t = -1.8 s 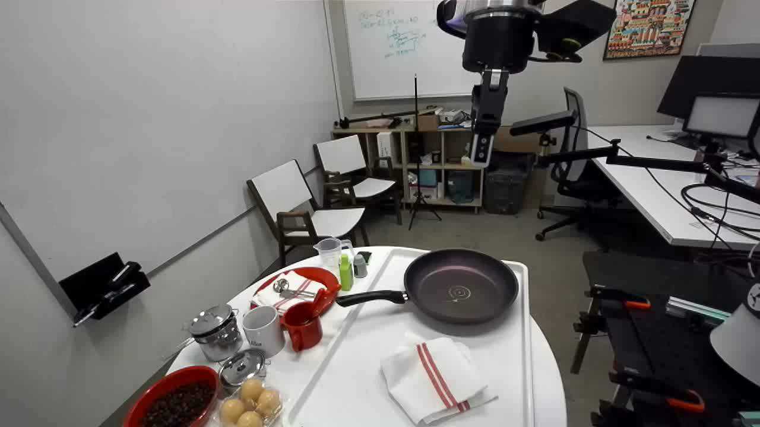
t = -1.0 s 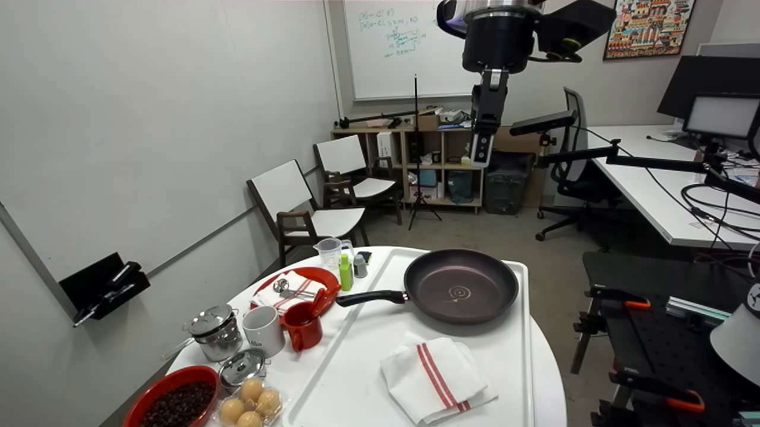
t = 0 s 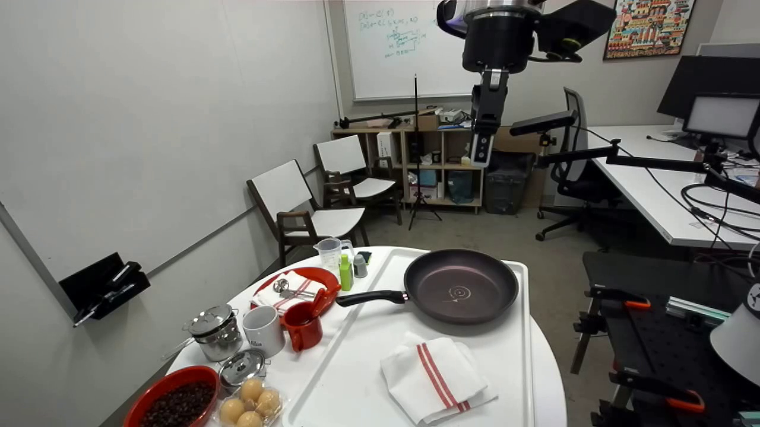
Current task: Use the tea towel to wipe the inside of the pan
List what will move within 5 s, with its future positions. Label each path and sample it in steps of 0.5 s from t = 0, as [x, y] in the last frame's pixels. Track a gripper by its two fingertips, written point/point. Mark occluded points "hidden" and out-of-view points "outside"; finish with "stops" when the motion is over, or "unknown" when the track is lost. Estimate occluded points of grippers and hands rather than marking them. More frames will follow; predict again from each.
gripper: [474, 159]/[476, 167] [474, 159]/[476, 167] [474, 159]/[476, 167] [473, 158]/[476, 166] [465, 168]/[467, 179] [441, 188]/[440, 205] [423, 200]/[420, 223] [411, 224]/[409, 250] [393, 242]/[392, 268] [405, 266]/[413, 293] [415, 267]/[432, 291]

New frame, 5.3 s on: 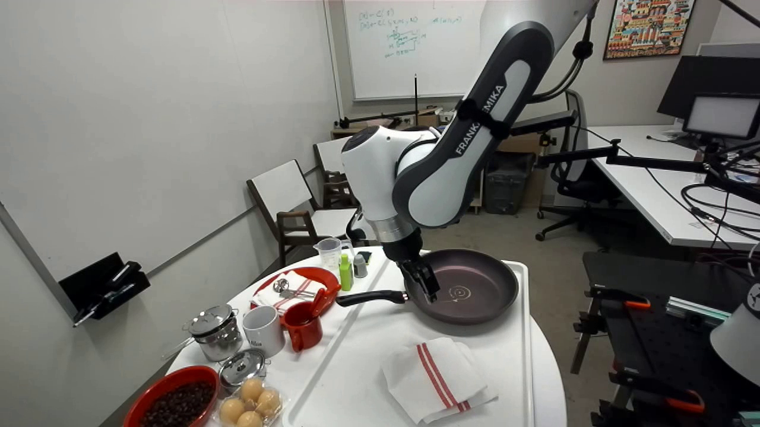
gripper: [409, 277]/[432, 299] [393, 289]/[419, 311] [388, 299]/[413, 320] [383, 304]/[406, 325] [382, 303]/[405, 324] [383, 314]/[408, 334] [389, 331]/[414, 351] [398, 341]/[422, 360] [400, 355]/[420, 369] [404, 359]/[409, 363] [402, 353]/[406, 357]

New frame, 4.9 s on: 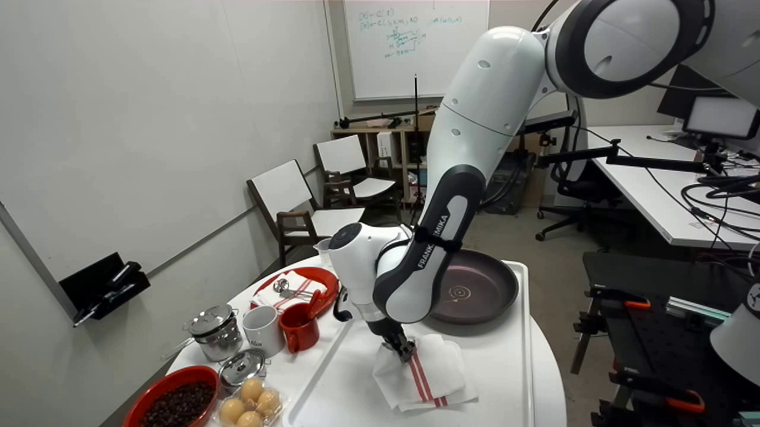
white tea towel with red stripes: [423, 372] [417, 354] [420, 324] [424, 295] [436, 294] [441, 292] [445, 290] [448, 287] [444, 292] [443, 289] [445, 280]
gripper: [402, 355]/[406, 358] [403, 331]/[406, 334] [409, 301]/[412, 305] [420, 269]/[421, 272] [432, 270]/[433, 273] [440, 273]/[440, 276] [451, 263]/[450, 266] [446, 268]/[445, 271] [431, 285]/[430, 288] [424, 283]/[423, 287] [437, 260]/[435, 263]

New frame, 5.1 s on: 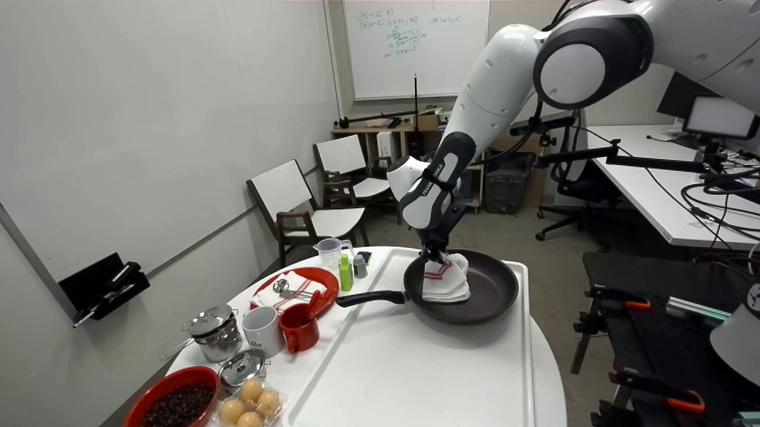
white tea towel with red stripes: [445, 278] [477, 285] [473, 291] [460, 289] [445, 286] [452, 276] [457, 272] [453, 277] [442, 288] [432, 300] [449, 308]
dark frying pan: [454, 287] [454, 287] [454, 287] [454, 287] [454, 287] [454, 287] [454, 287] [452, 289] [449, 294] [447, 298] [456, 305]
gripper: [446, 259]/[444, 262] [473, 264]/[471, 268] [464, 279]/[464, 283] [441, 293]/[443, 297] [427, 278]/[427, 282] [439, 258]/[439, 262] [457, 253]/[457, 257] [440, 266]/[440, 270] [427, 275]/[427, 278] [415, 301]/[417, 304] [431, 317]/[434, 319]

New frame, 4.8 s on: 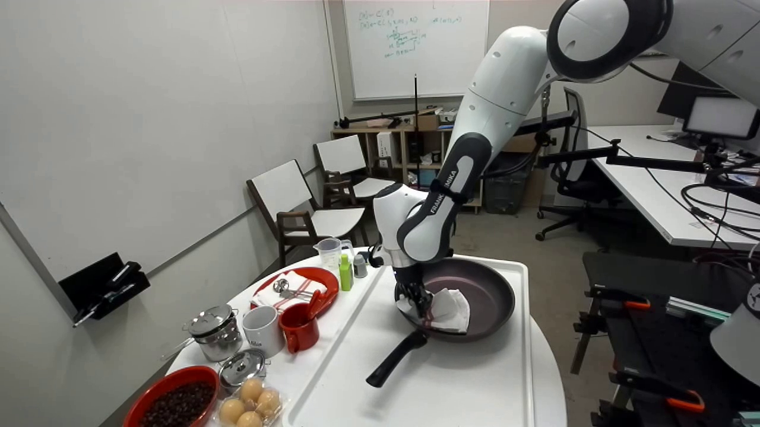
white tea towel with red stripes: [437, 310] [467, 306] [484, 297] [467, 293] [443, 297] [448, 312] [460, 316] [444, 305] [439, 285] [459, 276] [444, 289]
gripper: [419, 313]/[422, 316] [451, 310]/[455, 312] [469, 292]/[471, 294] [451, 284]/[452, 287] [427, 291]/[428, 294] [429, 312]/[431, 315] [440, 321]/[444, 324] [426, 301]/[429, 304] [427, 267]/[428, 271] [447, 259]/[448, 262] [433, 272]/[435, 276]

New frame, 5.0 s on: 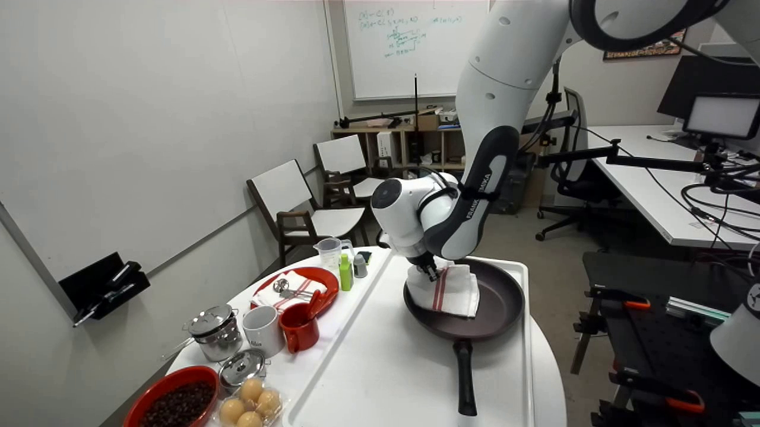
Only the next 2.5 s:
white tea towel with red stripes: [444, 289] [429, 297] [415, 319] [401, 345] [391, 372] [388, 391]
gripper: [433, 272]/[435, 276] [419, 281]/[422, 285] [413, 309]/[418, 313] [397, 335]/[403, 339] [385, 335]/[391, 339] [370, 331]/[393, 344]

